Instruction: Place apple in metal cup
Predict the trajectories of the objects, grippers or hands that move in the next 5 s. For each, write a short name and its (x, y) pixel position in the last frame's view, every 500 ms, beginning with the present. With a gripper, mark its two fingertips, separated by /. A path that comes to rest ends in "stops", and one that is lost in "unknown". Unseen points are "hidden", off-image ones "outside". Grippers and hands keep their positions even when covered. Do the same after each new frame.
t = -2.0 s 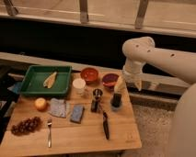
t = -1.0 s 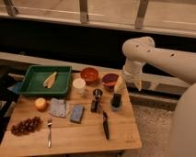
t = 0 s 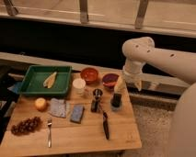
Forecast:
robot's right gripper: (118, 91)/(139, 90) (110, 87)/(130, 83) (88, 84)/(108, 78) (88, 84)/(109, 78) (75, 86)/(95, 78) (44, 94)/(64, 81) (28, 99)/(49, 84) (30, 97)/(50, 83) (26, 100)/(45, 87) (23, 103)/(43, 90) (24, 103)/(43, 91)

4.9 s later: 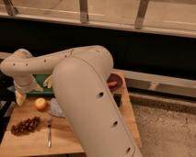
yellow-red apple: (41, 104) (41, 104) (41, 104) (41, 104) (40, 105) (38, 103) (42, 97) (58, 94) (71, 93) (75, 92) (84, 87)
robot's right gripper: (23, 103)/(43, 90) (25, 107)/(44, 95) (27, 108)/(44, 96) (32, 110)/(48, 98) (36, 108)/(46, 101) (39, 104)/(40, 103) (41, 97)/(42, 97) (60, 93)/(61, 93) (75, 94)/(76, 94) (74, 94)/(76, 93) (85, 87)/(86, 86)

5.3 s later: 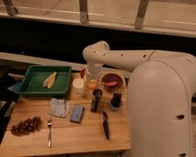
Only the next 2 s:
yellow-red apple: (92, 84) (96, 85) (98, 87) (97, 90) (97, 90)
robot's right gripper: (93, 85)/(94, 85) (95, 86)/(100, 86) (93, 87)/(106, 87) (92, 90)/(106, 90) (90, 89)/(109, 88)

